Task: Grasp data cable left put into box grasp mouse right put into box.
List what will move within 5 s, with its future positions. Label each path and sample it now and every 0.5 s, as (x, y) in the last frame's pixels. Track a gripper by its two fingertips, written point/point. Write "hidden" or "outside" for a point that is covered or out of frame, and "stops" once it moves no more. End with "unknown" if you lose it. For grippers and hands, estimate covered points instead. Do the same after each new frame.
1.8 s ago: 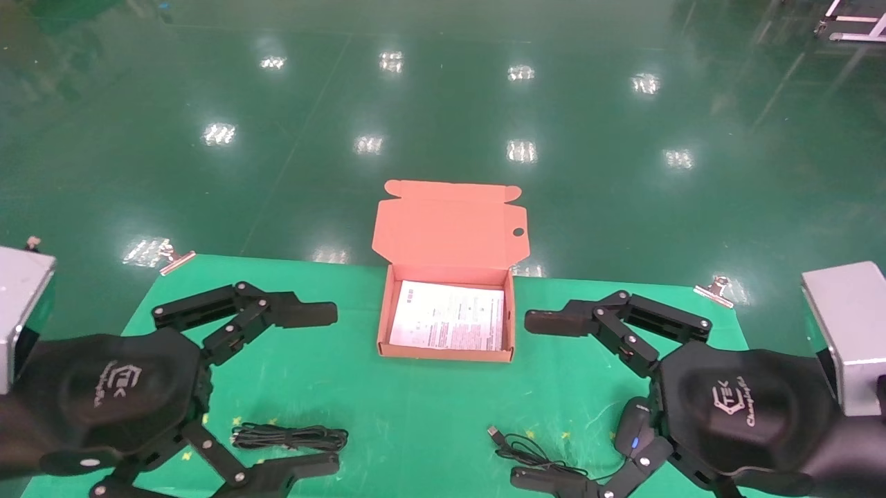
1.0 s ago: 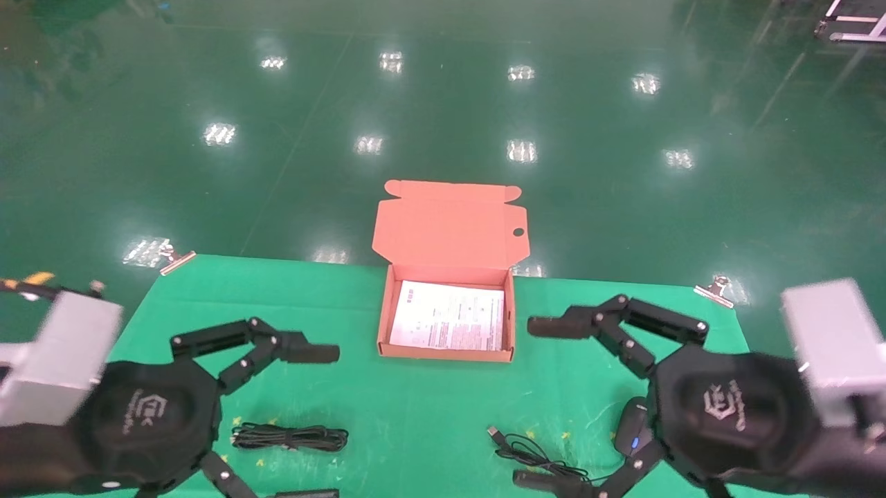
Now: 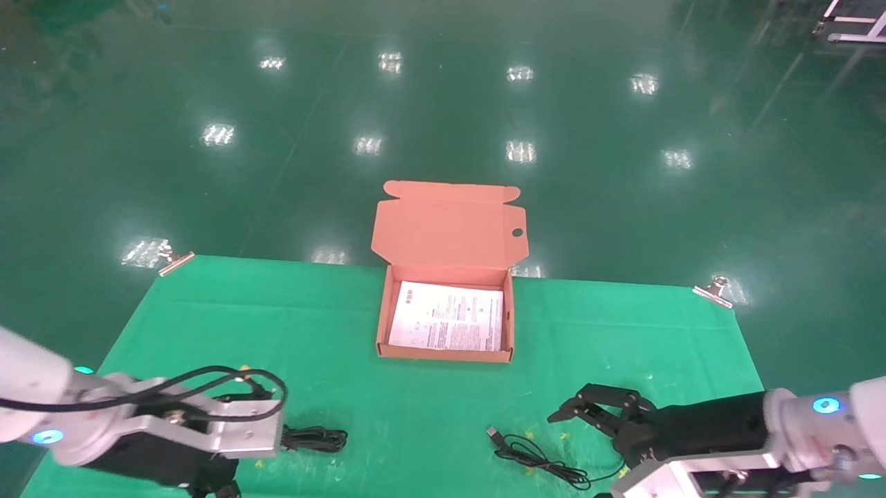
black coiled data cable: (289, 437) (289, 437) (289, 437) (289, 437) (289, 437) (289, 437) (292, 433) (288, 396) (282, 351) (309, 223) (331, 148)
black wired mouse: (635, 426) (635, 426) (635, 426) (635, 426) (635, 426) (635, 426) (635, 426) (643, 408) (652, 385) (564, 221) (483, 175)
robot's left gripper: outside/(287, 450) (255, 494)/(266, 430) (271, 487)/(276, 429) (281, 476)/(280, 423) (280, 469)/(278, 419) (282, 462)/(281, 427) (284, 454)/(283, 437) (284, 447)/(283, 439) (278, 386)/(278, 378) (295, 252)/(295, 244) (320, 156)/(319, 148)
robot's right gripper: outside/(556, 431) (600, 474)/(569, 418) (582, 488)/(561, 430) (568, 492)/(554, 434) (569, 490)/(557, 436) (564, 483)/(555, 443) (560, 473)/(555, 453) (560, 463)/(559, 457) (591, 370)/(591, 367) (579, 169)/(580, 165) (477, 88)/(478, 84)

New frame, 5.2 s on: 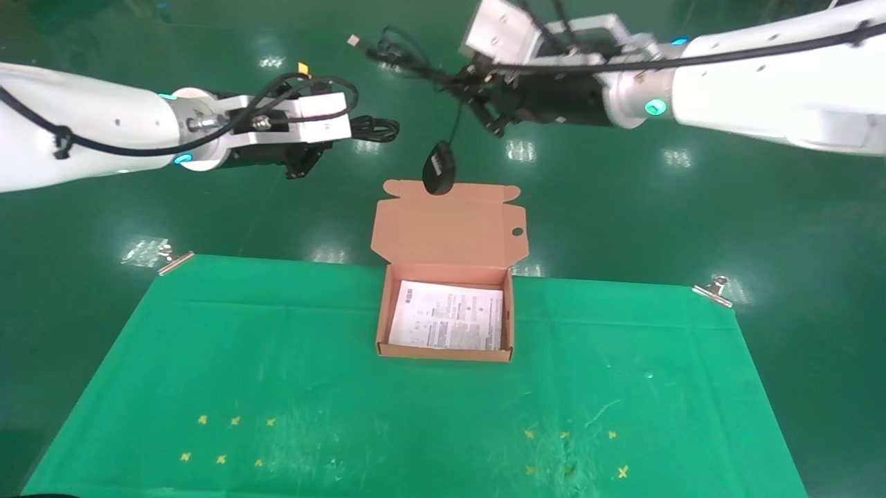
black coiled data cable: (336, 129) (314, 158) (287, 173) (259, 189) (248, 195) (254, 197) (297, 212) (389, 251) (446, 288) (451, 302) (451, 314)
black wired mouse: (439, 169) (467, 223) (447, 267) (427, 310) (422, 330) (427, 333) (434, 333) stops
robot's left gripper: (321, 150)/(320, 142) (281, 185)/(280, 178) (234, 209)/(232, 201) (230, 211)/(229, 204) (230, 211)/(229, 204) (231, 212)/(229, 204) (267, 221)/(266, 214) (368, 253)/(368, 247) (429, 292)/(429, 285) (437, 307)/(437, 299) (422, 265)/(422, 246)
robot's right gripper: (456, 93)/(457, 90) (439, 157)/(440, 154) (418, 218)/(419, 215) (426, 264)/(427, 261) (453, 289)/(454, 287) (452, 299)/(453, 296) (467, 296)/(470, 286) (549, 262)/(560, 232) (597, 259)/(619, 209) (602, 259)/(627, 206) (614, 214)/(642, 157)

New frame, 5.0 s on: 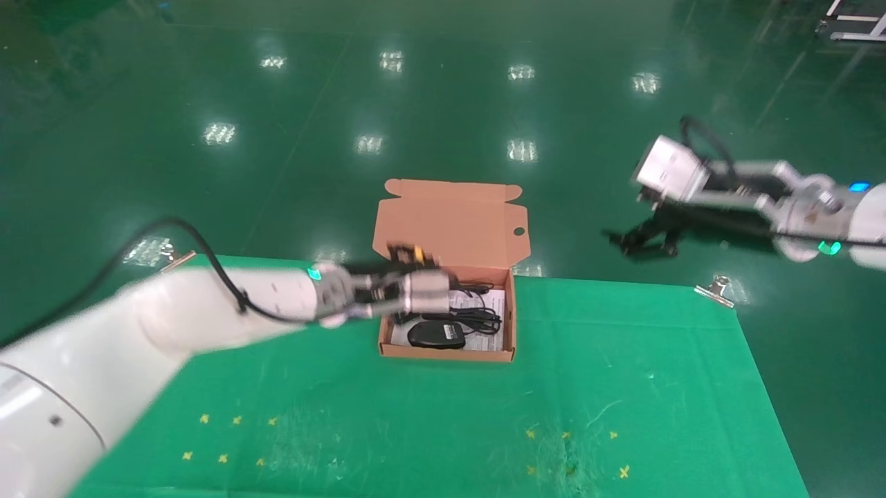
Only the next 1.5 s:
robot's left gripper: (422, 265)/(422, 246) (406, 236)/(399, 194) (412, 280)/(394, 228) (410, 303)/(388, 246)
robot's right gripper: (614, 214)/(642, 157) (616, 206)/(644, 147) (571, 269)/(597, 212) (543, 312)/(567, 252)

